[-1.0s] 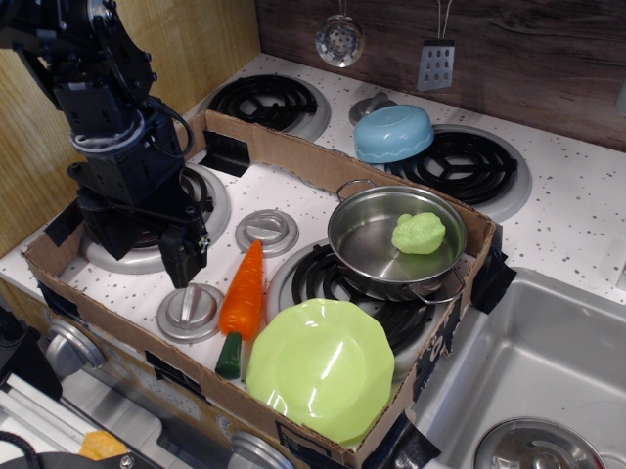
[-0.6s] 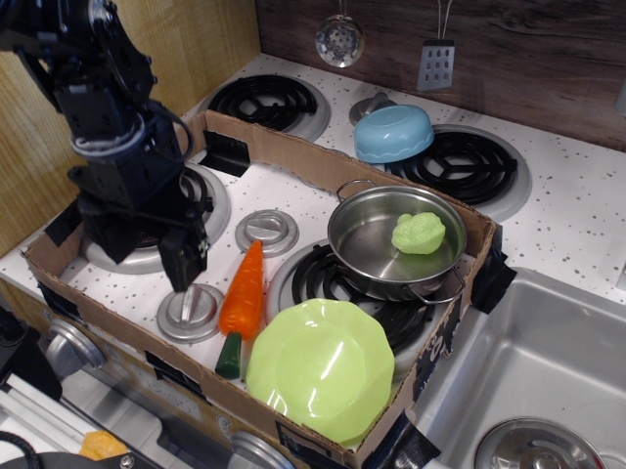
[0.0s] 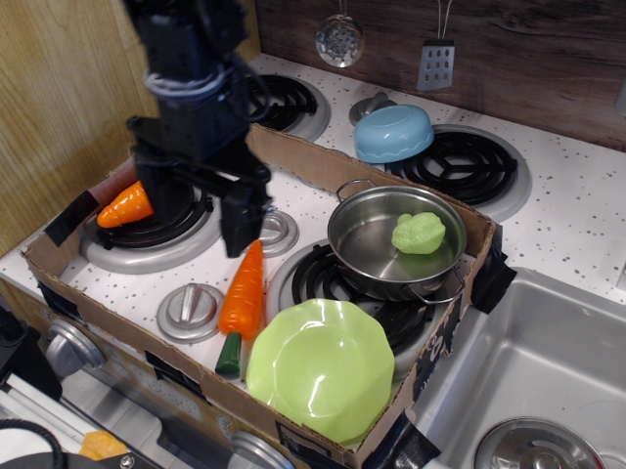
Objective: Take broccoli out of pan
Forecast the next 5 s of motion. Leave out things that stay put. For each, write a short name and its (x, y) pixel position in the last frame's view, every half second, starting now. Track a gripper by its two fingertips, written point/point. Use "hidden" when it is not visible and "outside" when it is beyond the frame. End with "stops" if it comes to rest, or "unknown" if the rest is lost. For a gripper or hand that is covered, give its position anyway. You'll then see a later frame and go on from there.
green toy broccoli: (419, 234) (419, 234) (419, 234) (419, 234) (419, 234) (419, 234) hidden hidden (345, 167) (264, 197) hidden
black robot gripper: (168, 221)/(235, 256) (252, 207)/(314, 248) (296, 206)/(354, 246) (341, 204)/(393, 245) (356, 224)/(410, 264) (371, 237)/(423, 271) (384, 261)/(406, 276) (370, 241)/(393, 257) (302, 197)/(328, 212) (209, 242)/(233, 258) (155, 291)/(178, 305)

